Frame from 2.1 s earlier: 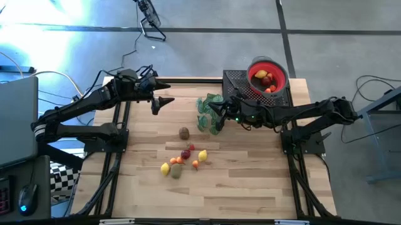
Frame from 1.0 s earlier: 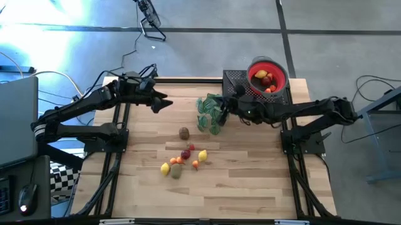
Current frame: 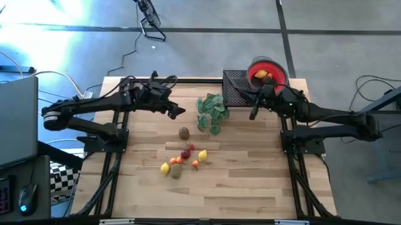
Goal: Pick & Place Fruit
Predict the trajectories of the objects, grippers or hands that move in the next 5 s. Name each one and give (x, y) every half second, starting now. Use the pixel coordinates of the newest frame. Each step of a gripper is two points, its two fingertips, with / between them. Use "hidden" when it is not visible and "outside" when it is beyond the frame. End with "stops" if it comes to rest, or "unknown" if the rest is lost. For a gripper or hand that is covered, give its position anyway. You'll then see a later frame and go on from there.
red and grey colander with fruit: (268, 78) (268, 78) (268, 78) (268, 78) (268, 78) (264, 79) (260, 79) stops
robot's left gripper: (177, 105)/(185, 109) (179, 110)/(186, 116) (178, 110)/(186, 116) (177, 111)/(184, 118) (177, 111)/(184, 118) (177, 111)/(184, 118) (177, 111)/(184, 118) (175, 112)/(183, 119) (174, 105)/(182, 114) (174, 105)/(181, 114) (178, 102)/(185, 111)
robot's right gripper: (240, 91)/(240, 91) (245, 87)/(245, 87) (253, 70)/(253, 70) (253, 71)/(253, 71) (253, 78)/(253, 78) (247, 80)/(247, 80) (242, 83)/(242, 83) (249, 76)/(249, 76) (252, 77)/(252, 77) (243, 101)/(243, 101) (237, 120)/(237, 120)

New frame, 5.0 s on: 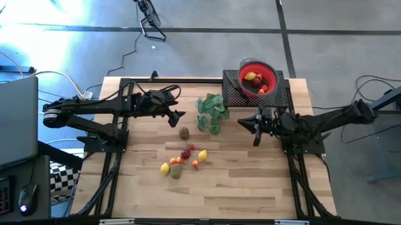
robot's left gripper: (178, 102)/(185, 111) (177, 102)/(185, 112) (178, 102)/(185, 112) (177, 103)/(184, 112) (178, 102)/(185, 112) (178, 102)/(185, 112) (180, 105)/(187, 114) (181, 104)/(187, 114) (168, 117)/(174, 125) (172, 113)/(179, 121) (181, 108)/(185, 119)

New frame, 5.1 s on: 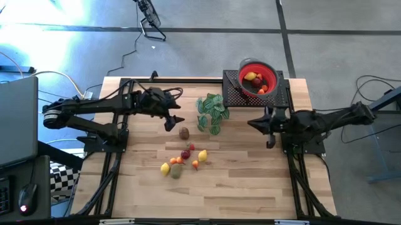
brown kiwi: (184, 133) (184, 133) (184, 133) (184, 133) (184, 133) (189, 130) (195, 127) (192, 133) stops
robot's left gripper: (180, 107)/(184, 118) (188, 110)/(188, 123) (190, 115)/(187, 128) (190, 116)/(187, 129) (184, 120)/(185, 132) (183, 119)/(186, 129) (179, 127)/(183, 137) (181, 129)/(184, 138) (186, 129)/(186, 139) (190, 126)/(189, 137) (196, 126)/(195, 137)

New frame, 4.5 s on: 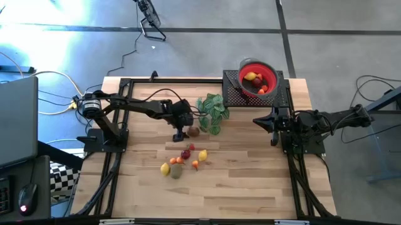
brown kiwi: (193, 132) (193, 132) (193, 132) (193, 132) (193, 132) (197, 130) (202, 127) (208, 124) (217, 111) (228, 95) (238, 79)
robot's left gripper: (190, 126)/(189, 137) (196, 126)/(195, 137) (195, 127)/(194, 138) (194, 128)/(194, 137) (194, 128)/(194, 136) (194, 129)/(194, 136) (197, 129)/(197, 136) (208, 125)/(206, 132) (225, 97)/(223, 106) (235, 73)/(234, 81) (240, 78)/(240, 84)

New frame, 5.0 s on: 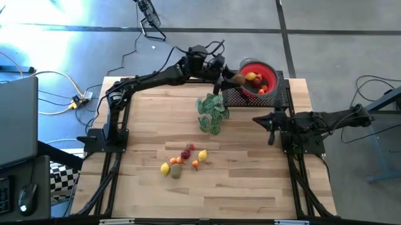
brown kiwi: (238, 79) (239, 78) (239, 78) (239, 81) (239, 81) (240, 85) (241, 89) (242, 90) (241, 90) (241, 90) (243, 87)
robot's left gripper: (240, 78)/(240, 84) (241, 78)/(241, 82) (242, 78)/(240, 82) (241, 82)/(239, 85) (241, 82)/(239, 84) (244, 87)/(242, 90) (244, 88)/(243, 91) (244, 90)/(243, 93) (244, 90)/(243, 93) (245, 89)/(243, 94) (244, 83)/(242, 89)
robot's right gripper: (252, 119)/(252, 119) (250, 99)/(250, 99) (240, 108)/(247, 98) (236, 103)/(250, 87) (233, 96)/(248, 84) (231, 97)/(246, 84) (231, 98)/(246, 86) (231, 96)/(246, 84) stops

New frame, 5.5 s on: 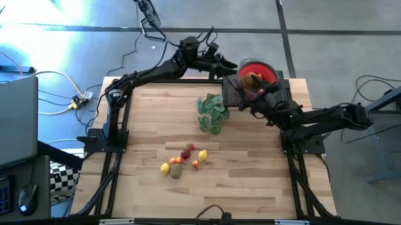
brown kiwi: (248, 79) (256, 70) (258, 70) (257, 75) (253, 86) stops
robot's left gripper: (237, 66)/(236, 71) (235, 64)/(235, 69) (235, 64)/(235, 69) (235, 64)/(235, 69) (235, 64)/(235, 69) (235, 65)/(235, 70) (233, 74)/(233, 79) (232, 87)/(232, 87) (217, 90)/(217, 90) (192, 96)/(192, 96) (177, 107)/(177, 107)
robot's right gripper: (238, 84)/(251, 75) (249, 70)/(263, 64) (251, 70)/(265, 66) (250, 70)/(266, 65) (253, 69)/(268, 64) (245, 82)/(253, 77) (242, 90)/(248, 86) (239, 96)/(245, 91) (238, 98)/(244, 93) (231, 104)/(235, 97) (225, 121)/(226, 113)

